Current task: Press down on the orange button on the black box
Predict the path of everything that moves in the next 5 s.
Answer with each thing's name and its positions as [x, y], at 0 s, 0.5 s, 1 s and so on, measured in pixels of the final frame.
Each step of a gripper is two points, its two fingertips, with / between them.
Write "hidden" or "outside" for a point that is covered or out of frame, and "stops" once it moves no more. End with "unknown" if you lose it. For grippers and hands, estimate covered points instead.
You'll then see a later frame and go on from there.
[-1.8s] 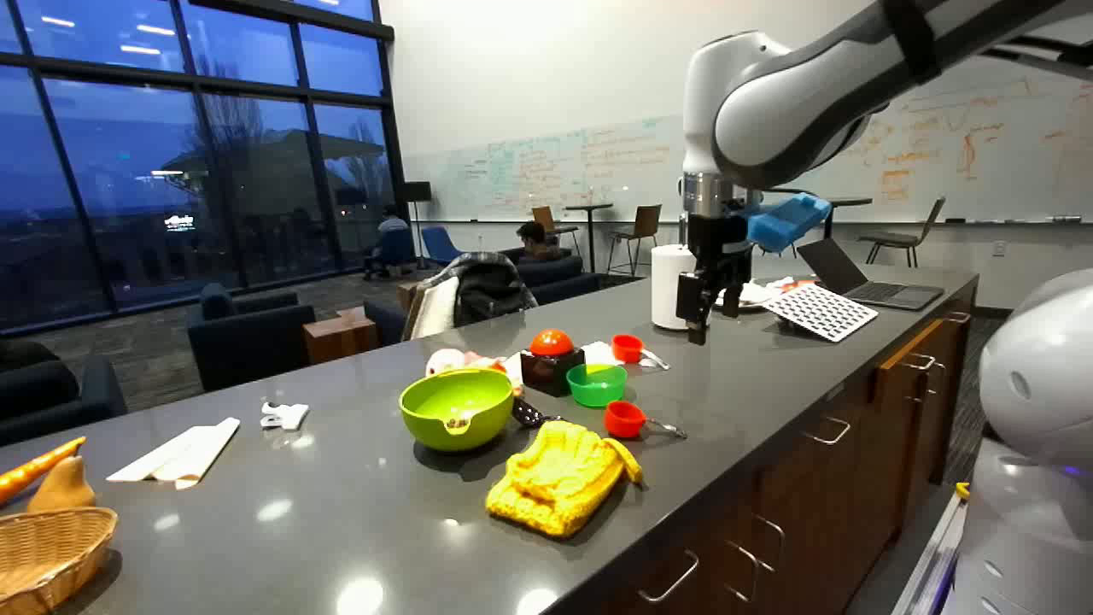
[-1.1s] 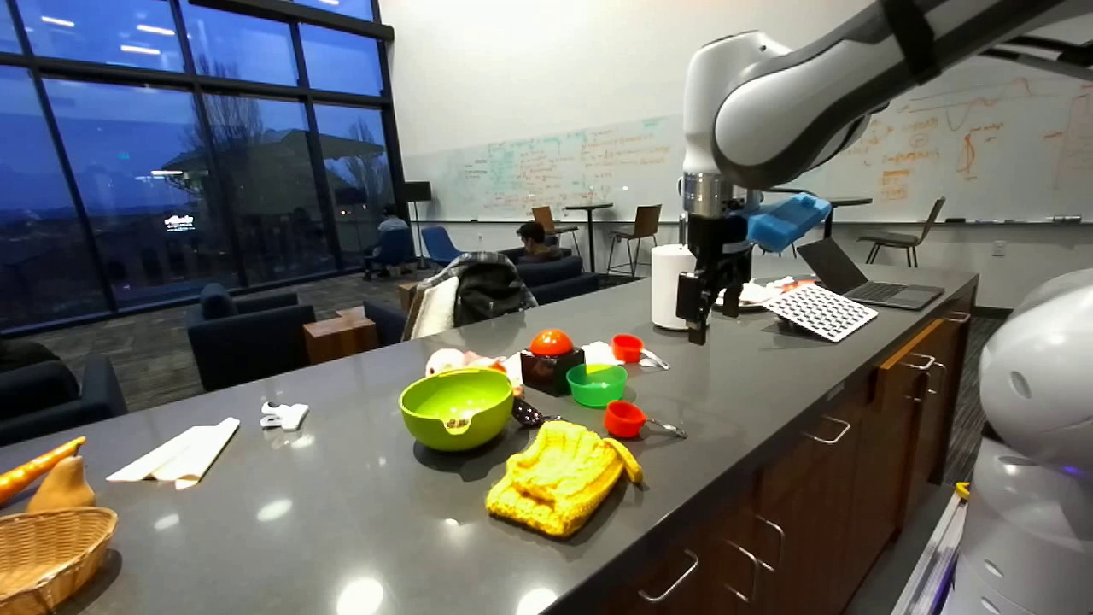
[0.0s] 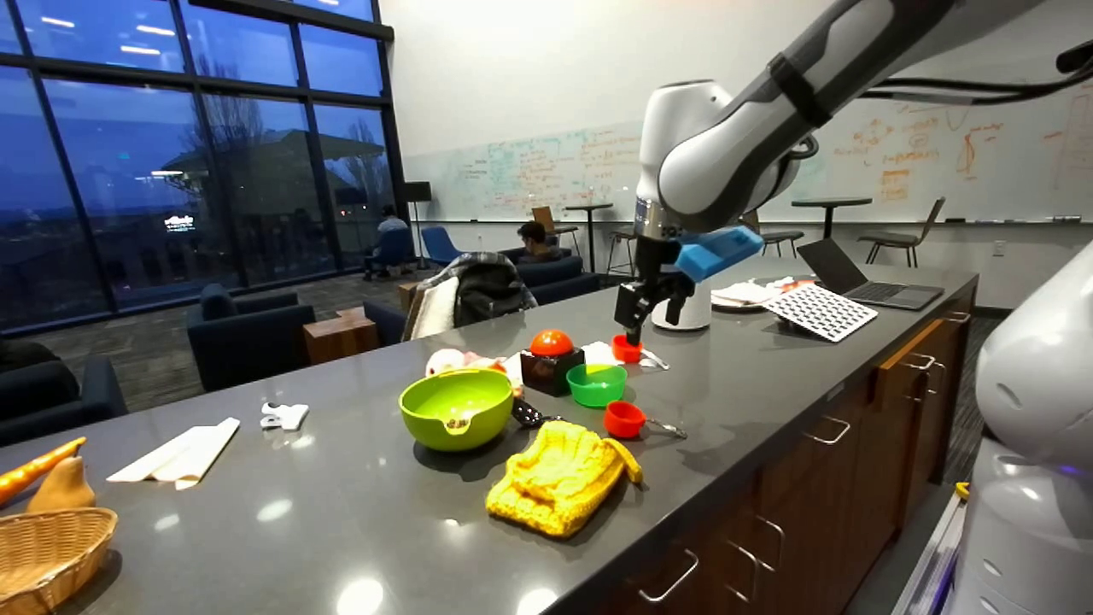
gripper: [669, 326]/[633, 346] [613, 302]/[575, 316] [561, 258]/[523, 271] [551, 249]/[511, 261] [556, 256]/[517, 268] [573, 275]/[536, 288] [596, 265]/[561, 277] [594, 275]/[574, 276] [577, 285]/[577, 285] [563, 303]/[563, 303] [560, 321]/[560, 321]

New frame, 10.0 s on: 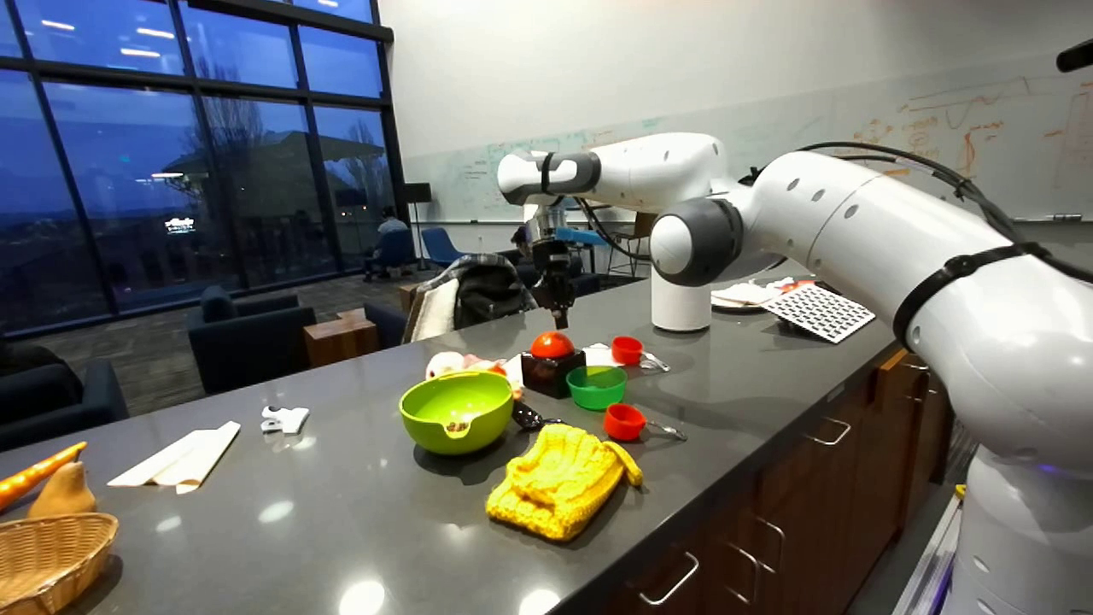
gripper: [563, 327]/[563, 327] [558, 309]/[558, 309] [551, 283]/[548, 283] [569, 261]/[547, 264] [590, 254]/[551, 261] [598, 254]/[557, 262] [597, 256]/[556, 264] [593, 258]/[549, 263] [588, 242]/[540, 249] [526, 269]/[475, 277] [514, 306]/[465, 322]

